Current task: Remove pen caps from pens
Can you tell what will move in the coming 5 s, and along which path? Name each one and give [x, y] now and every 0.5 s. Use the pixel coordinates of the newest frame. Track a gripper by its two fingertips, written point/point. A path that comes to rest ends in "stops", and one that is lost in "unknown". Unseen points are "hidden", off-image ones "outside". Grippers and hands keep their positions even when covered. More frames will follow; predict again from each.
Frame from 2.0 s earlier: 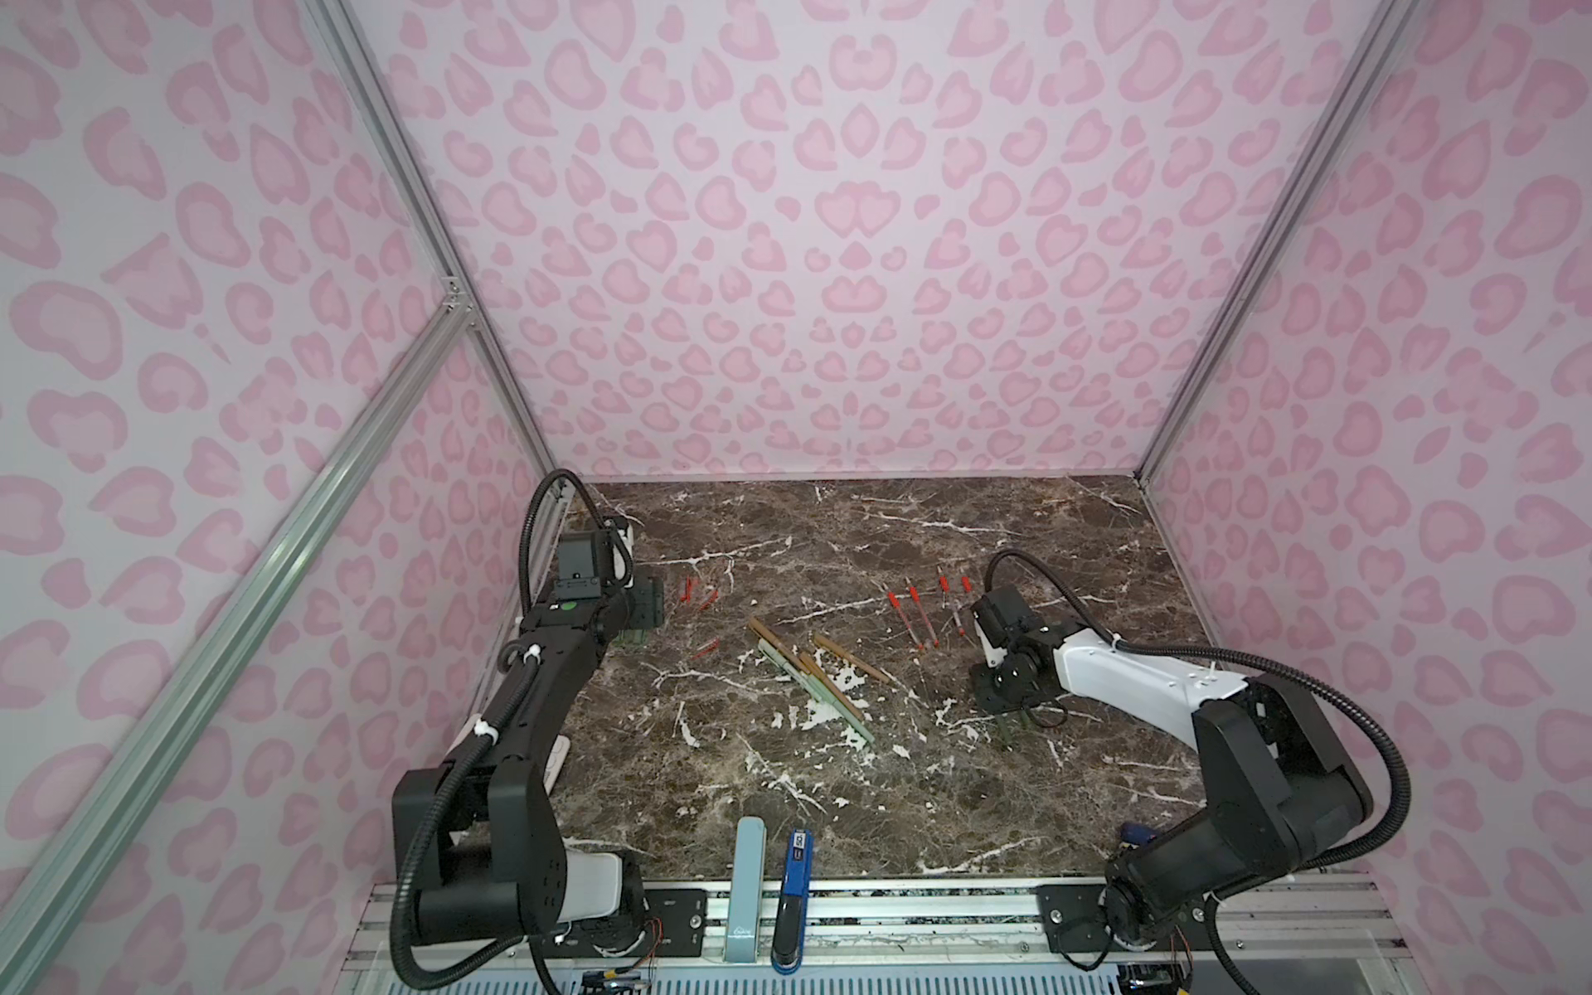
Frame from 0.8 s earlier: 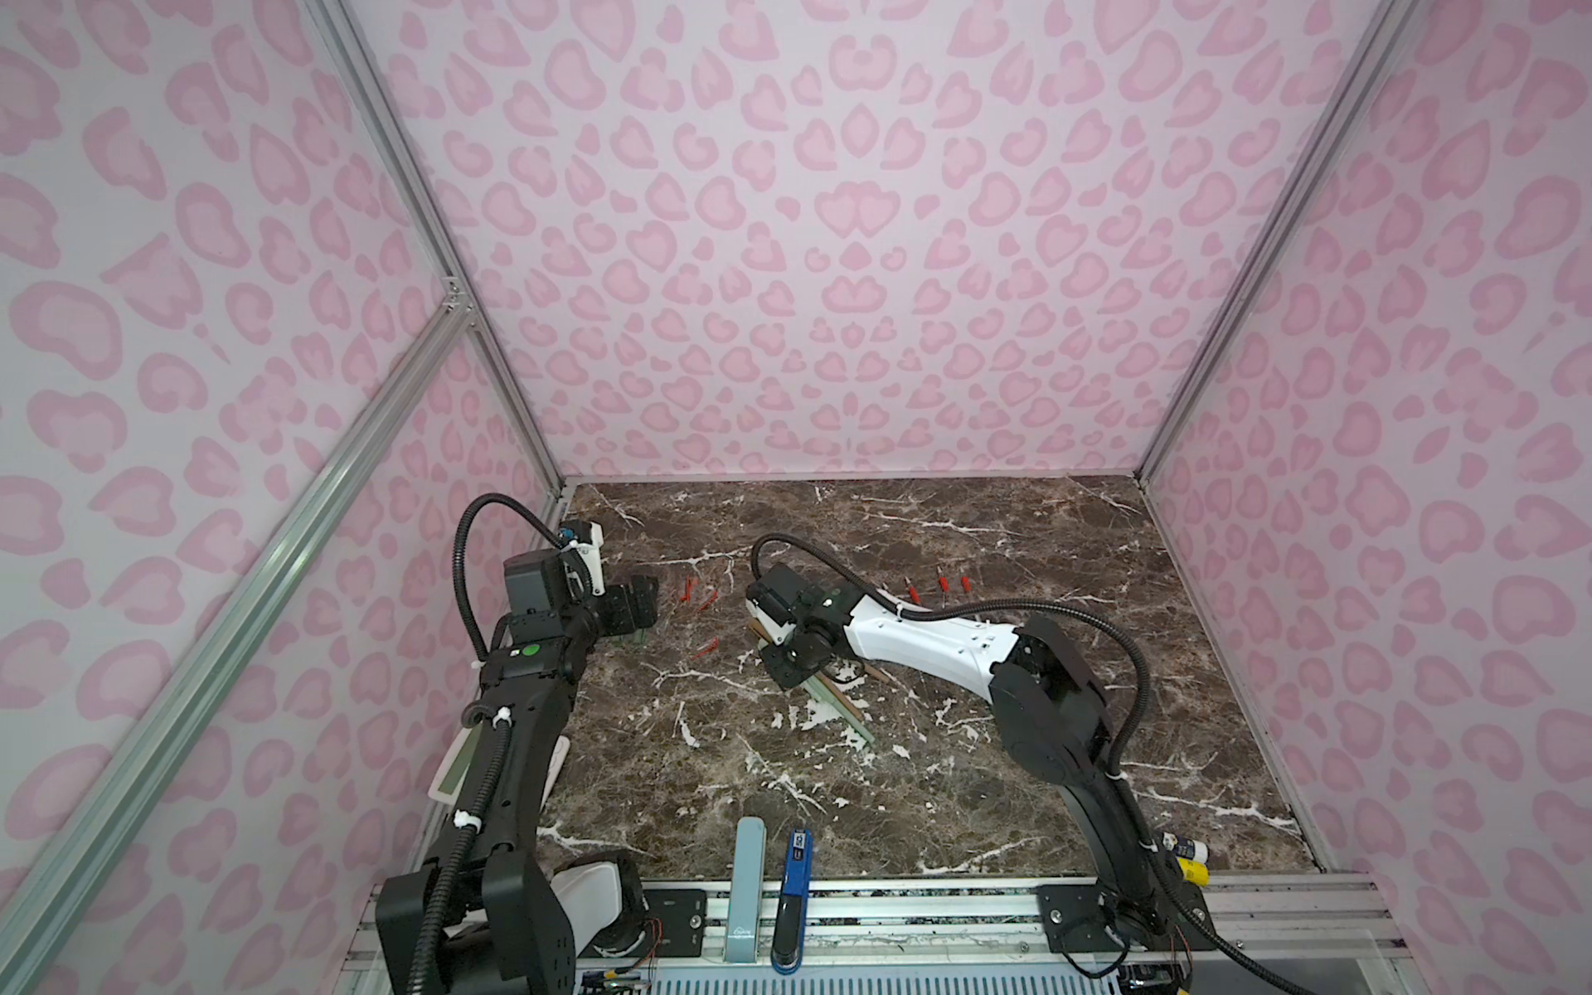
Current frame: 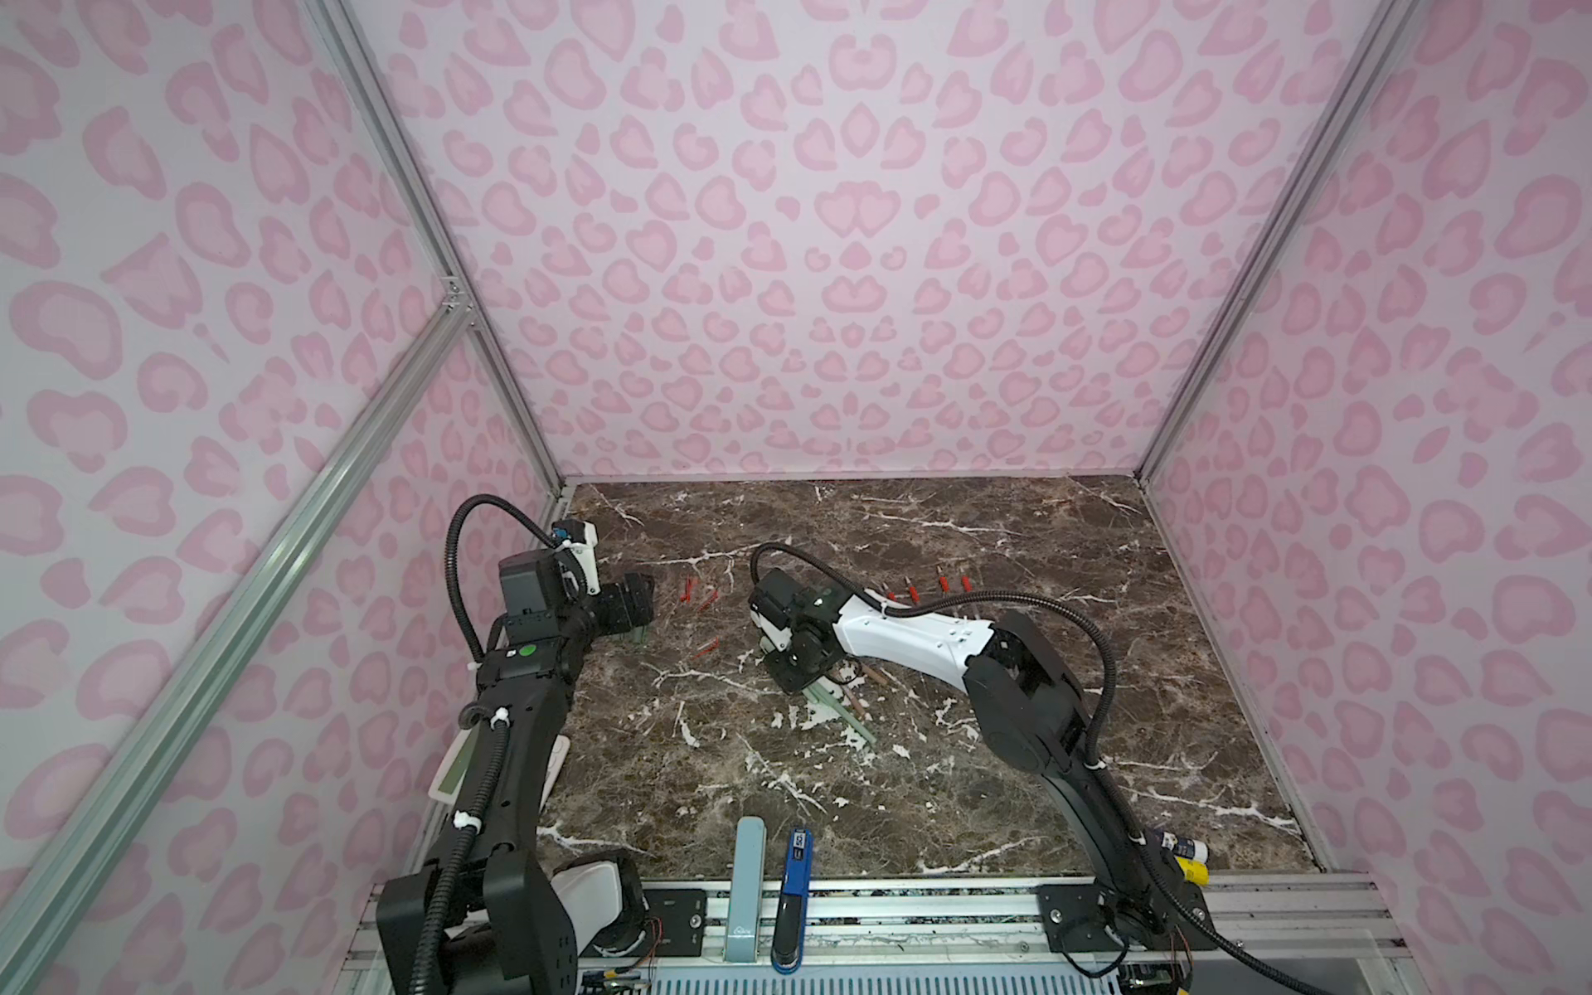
light green pen: [796, 672] [795, 667] [785, 652] [761, 632] [742, 633] [736, 640] [746, 648] [796, 680] [867, 678] [926, 698] [962, 717]
light green pen cap: hidden hidden [758, 619] [743, 603] [731, 608] [729, 612] [719, 609] [669, 585] [637, 590] hidden hidden
robot's left gripper: [596, 589]/[651, 580] [601, 590]/[653, 580] [624, 582]/[668, 570] [683, 597]/[710, 583] [720, 592]/[738, 583] [730, 589]/[733, 587] [727, 587]/[731, 586] [669, 554]/[673, 552] [638, 576]/[644, 575] [643, 601]/[649, 600] [649, 618]/[655, 617]
robot's right gripper: [786, 683]/[797, 675] [783, 680]/[787, 677] [781, 659]/[786, 657] [754, 631]/[758, 630] [737, 636]/[741, 635] [727, 638]/[731, 637] [726, 647]/[729, 647] [772, 674]/[775, 673] [854, 665]/[858, 664] [923, 699]/[928, 698] [955, 724]/[960, 723]

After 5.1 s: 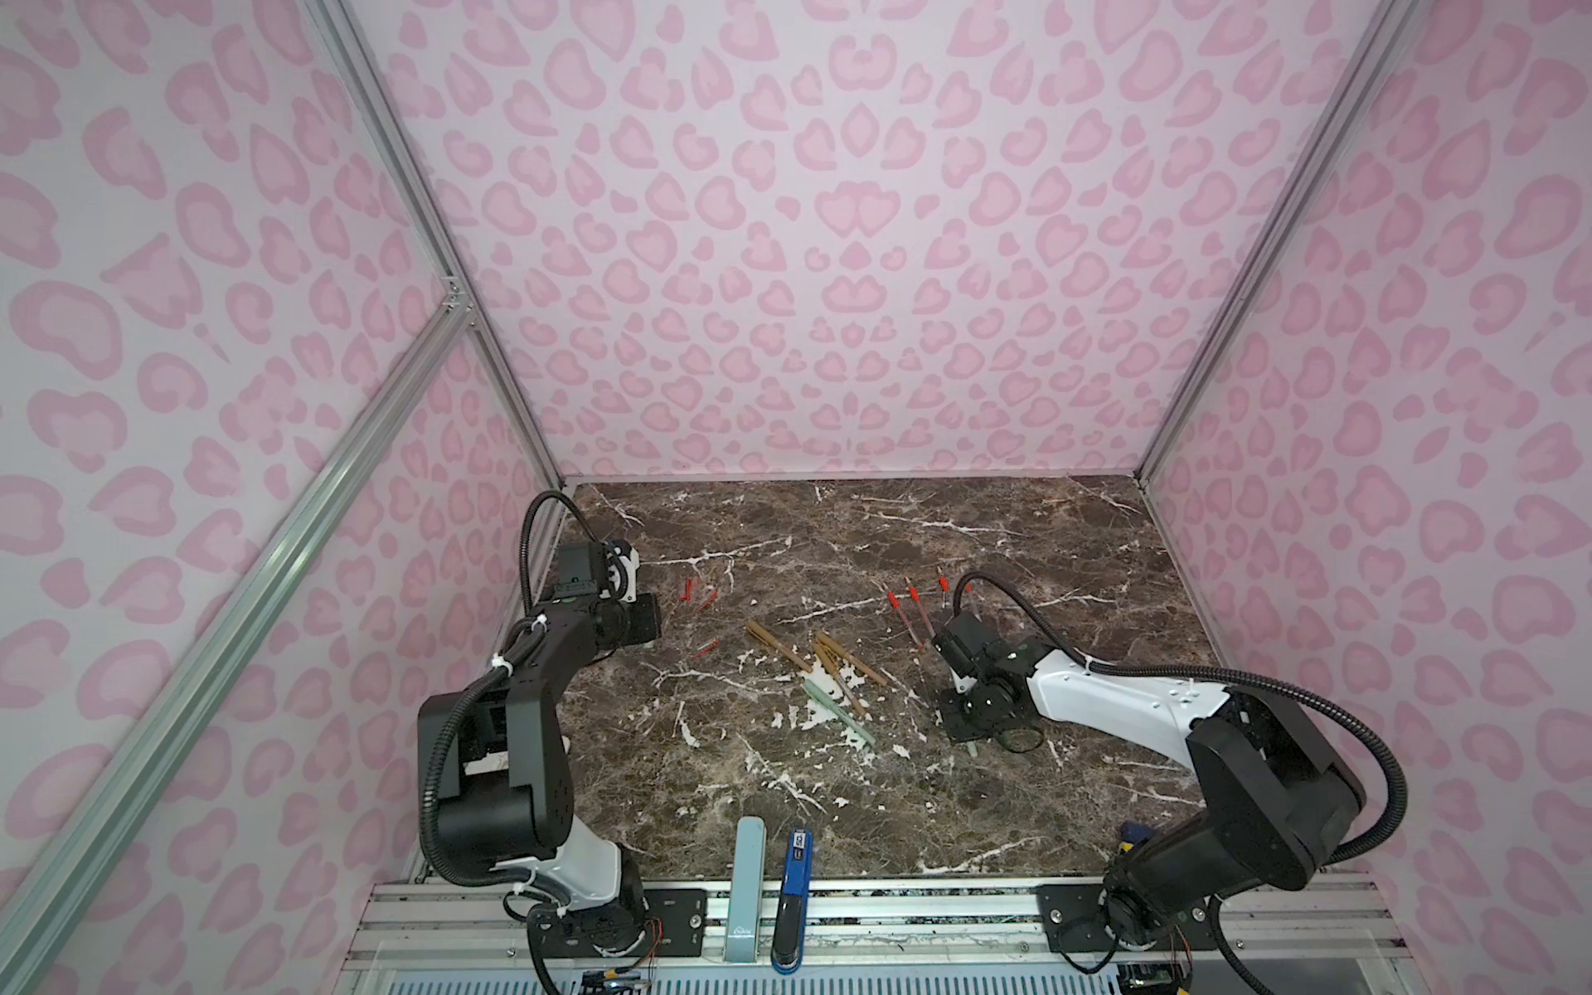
robot's left gripper: [651, 620]/[657, 619] [659, 624]/[665, 623] [657, 628]/[664, 628] [651, 625]/[667, 624] [645, 621]/[668, 619] [644, 624]/[680, 620] [654, 620]/[693, 618] [661, 613]/[687, 611] [672, 613]/[705, 602] [662, 626]/[688, 598] [667, 623]/[686, 591]
robot's right gripper: [959, 727]/[964, 726] [960, 725]/[964, 724] [960, 723]/[974, 722] [939, 700]/[961, 698] [866, 700]/[889, 692] [849, 713]/[869, 705] [857, 709]/[875, 702] [812, 687]/[825, 682] [701, 648]/[703, 647] [670, 630]/[672, 630] [653, 634]/[654, 634]

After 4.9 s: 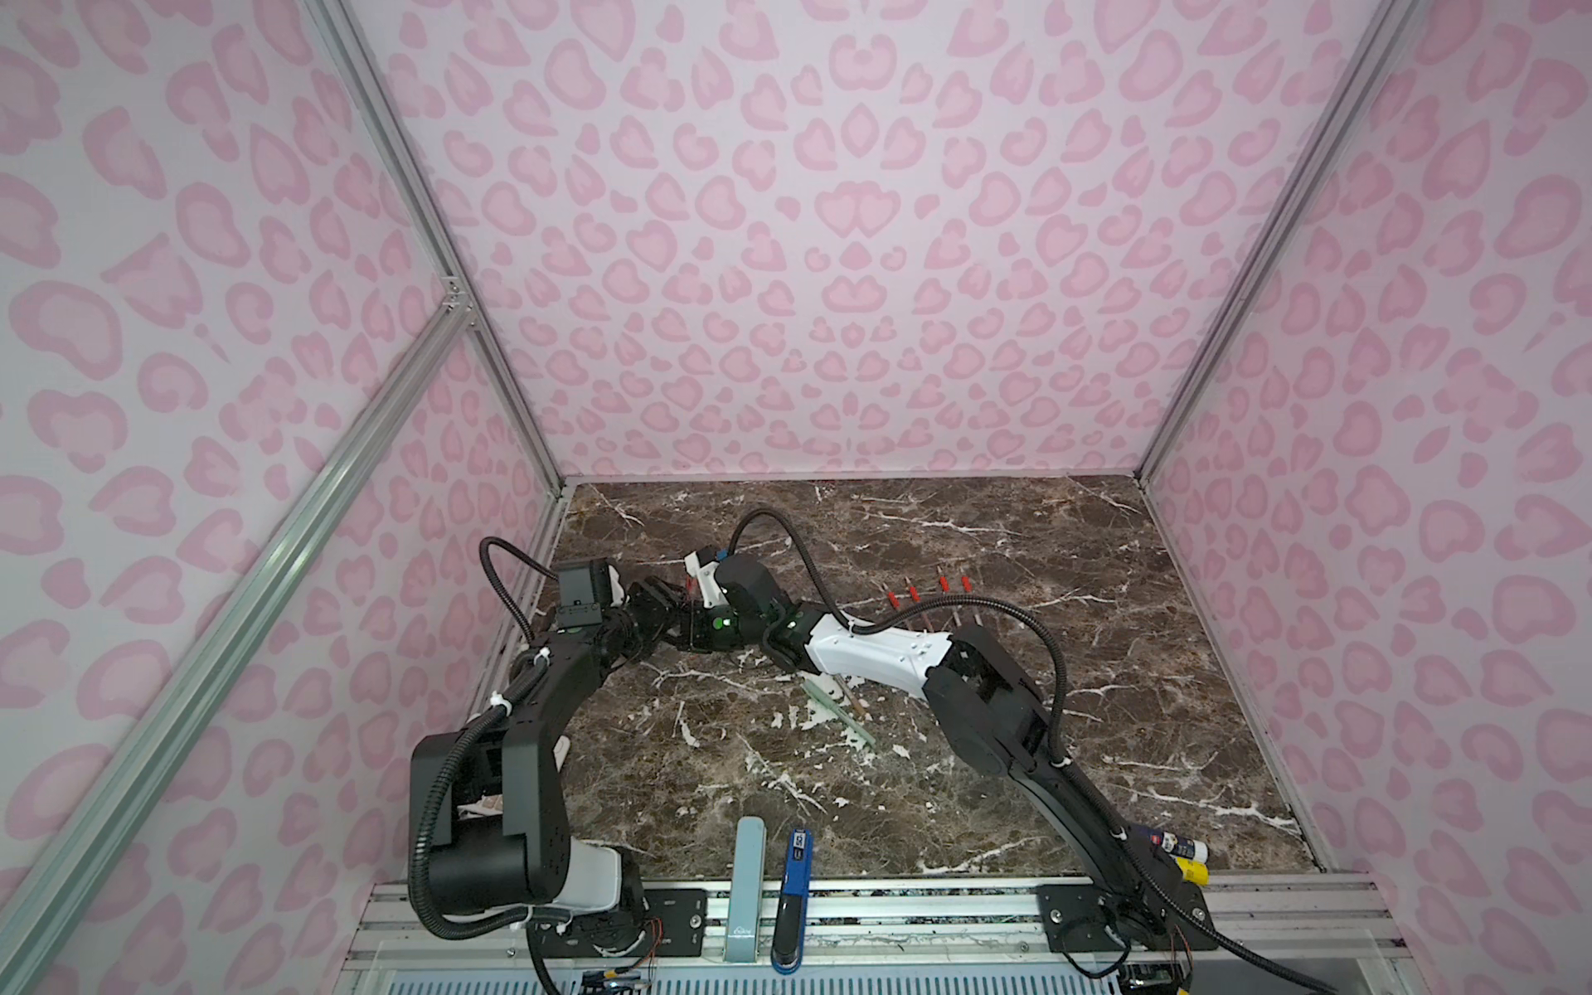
light green pen: [841, 711] [841, 711] [841, 711] [841, 711] [841, 711] [841, 711] [833, 709] [793, 654] [769, 649] stops
light green pen cap: [818, 694] [818, 694] [818, 694] [818, 694] [818, 694] [818, 694] [808, 688] [776, 632] [754, 624] [749, 614] [742, 608]
robot's left gripper: [667, 623]/[687, 591] [660, 622]/[680, 590] [642, 618]/[669, 591] [628, 595]/[672, 586] [645, 598]/[693, 597] [649, 600]/[696, 597] [658, 595]/[704, 592] [698, 599]/[732, 587] [747, 607]/[766, 599] [766, 605]/[770, 604] [762, 603]/[766, 602]
robot's right gripper: [653, 634]/[654, 634] [652, 627]/[653, 627] [671, 624]/[672, 624] [768, 666]/[786, 661] [826, 703]/[843, 693] [839, 719]/[850, 712] [827, 716]/[831, 713] [787, 661]/[791, 659] [759, 646]/[763, 645] [757, 643]/[761, 642] [750, 654]/[751, 653]

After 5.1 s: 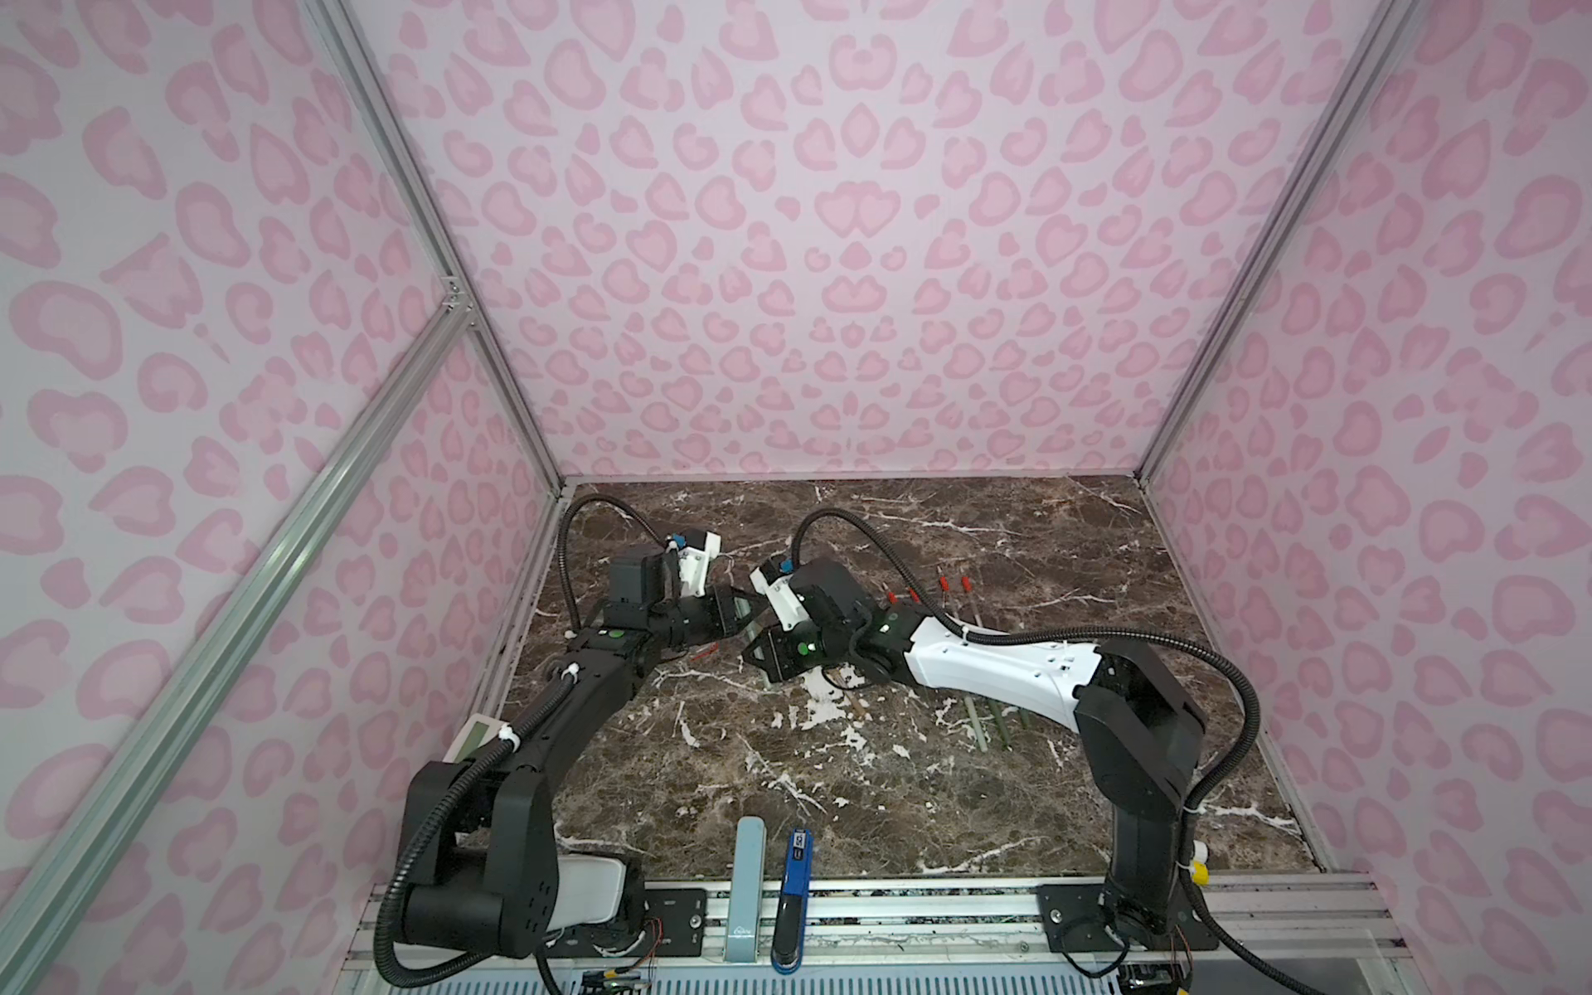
light green pen: [759, 654] [817, 669] [875, 684] [933, 699] [943, 711] stops
light green pen cap: [741, 607] hidden hidden hidden [667, 639] stops
robot's left gripper: [759, 602]/[763, 601] [675, 566]/[680, 563] [650, 599]/[657, 597] [650, 621]/[666, 618] [652, 621]/[676, 618] [646, 608]/[684, 605] [642, 597]/[688, 592] [632, 589]/[678, 581] [629, 591]/[675, 581] [632, 591]/[676, 580] [681, 593]/[713, 586]
robot's right gripper: [749, 655]/[753, 654] [791, 677]/[795, 676] [871, 664]/[875, 664] [931, 693]/[935, 692] [946, 703]/[951, 702] [940, 704]/[952, 702] [907, 679]/[926, 673] [856, 674]/[879, 662] [854, 665]/[865, 659] [868, 666]/[872, 664] [839, 645]/[843, 644]

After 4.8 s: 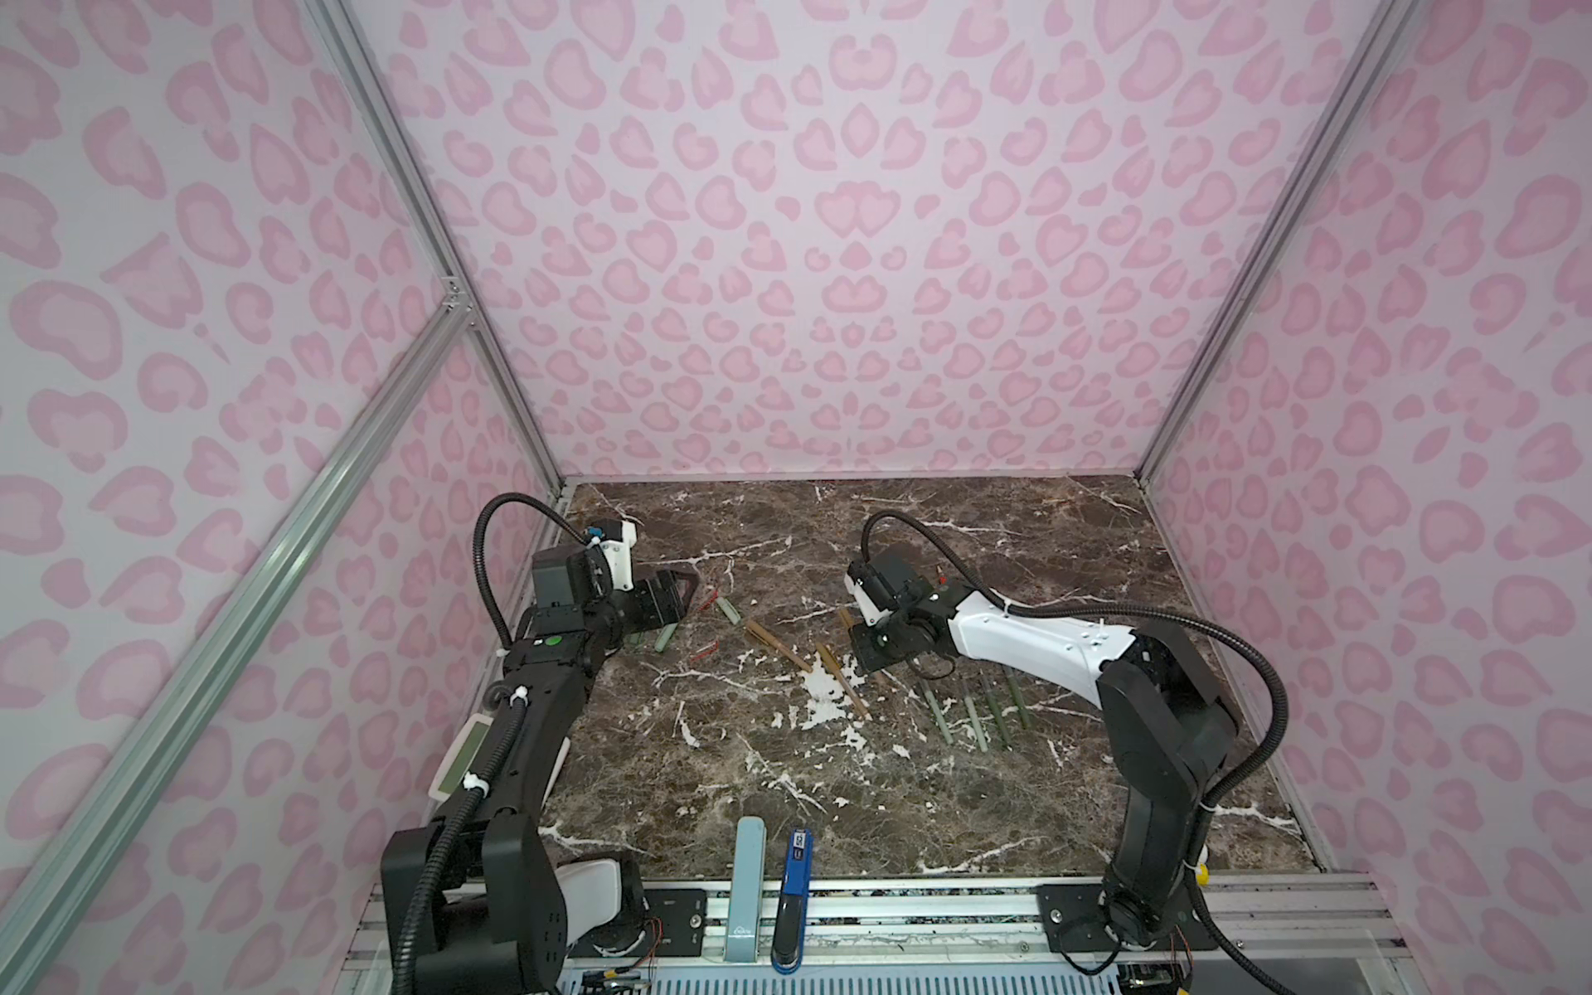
tan pen: [871, 654] [801, 634] [768, 635] [756, 639] [750, 643] [743, 652] [786, 682] [830, 683] [892, 690] [917, 709] [920, 715]
orange-brown pen cap: [846, 627] [786, 607] [758, 607] [750, 605] [743, 600] [725, 596] [681, 569] [670, 583] [705, 617] [728, 634] [737, 640]
robot's left gripper: [656, 588]/[695, 579] [720, 596]/[746, 593] [755, 607]/[767, 605] [755, 603]/[759, 602] [751, 599]/[755, 598] [720, 594]/[723, 592] [679, 566]/[683, 564] [660, 581]/[665, 578] [704, 624]/[709, 622] [720, 639]/[726, 637] [714, 640]/[731, 635]
robot's right gripper: [860, 653]/[864, 651] [792, 642]/[796, 642] [756, 641]/[760, 640] [745, 641]/[756, 640] [743, 646]/[746, 645] [732, 644]/[736, 642] [771, 679]/[775, 678] [811, 677]/[815, 676] [875, 674]/[879, 674] [913, 703]/[918, 703] [915, 704]/[919, 703]

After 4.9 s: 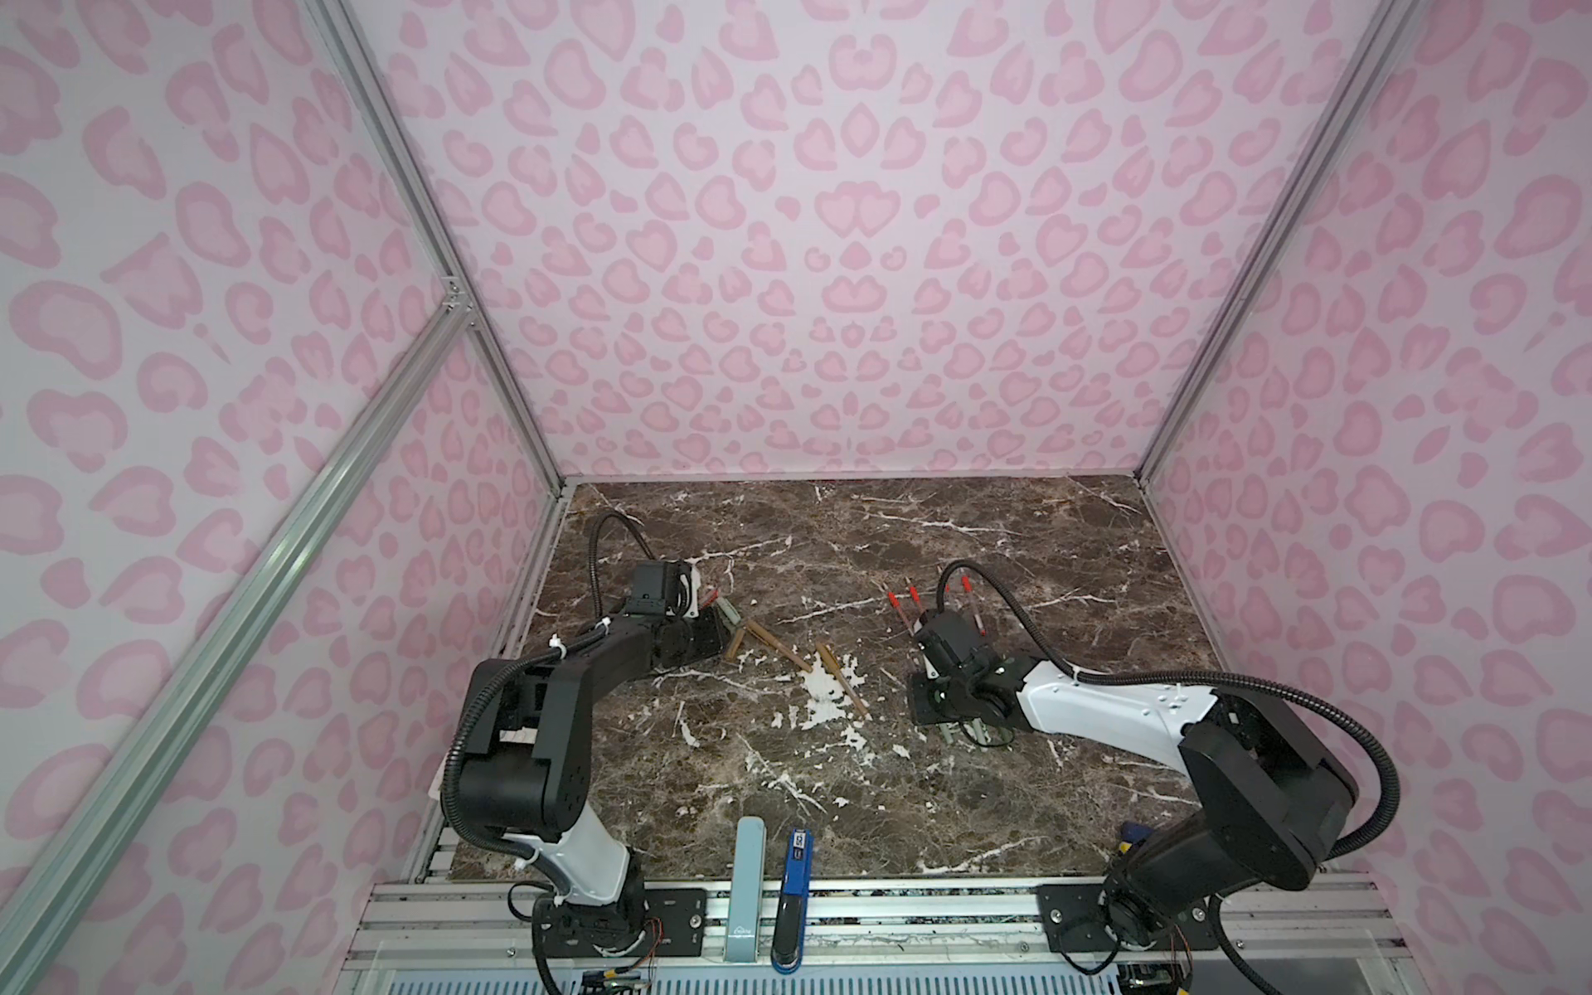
tan pen with orange-brown cap: [846, 684] [846, 684] [846, 684] [846, 684] [846, 684] [846, 684] [847, 683] [840, 671] [813, 645] [790, 641] [763, 642]
robot's left gripper: [717, 640]/[731, 636] [704, 623]/[727, 617] [678, 603]/[713, 599] [656, 595]/[694, 589] [636, 591]/[680, 582] [632, 592]/[676, 582] [630, 593]/[673, 581] [649, 593]/[690, 582] [686, 599]/[719, 588] [738, 598]/[759, 595] [757, 601]/[767, 601]
robot's right gripper: [914, 702]/[919, 702] [916, 708]/[921, 708] [911, 713]/[924, 712] [884, 683]/[905, 679] [830, 674]/[852, 665] [834, 683]/[847, 677] [838, 679]/[843, 677] [838, 664]/[843, 661] [803, 643]/[807, 641] [775, 634]/[779, 633] [751, 637]/[755, 635]

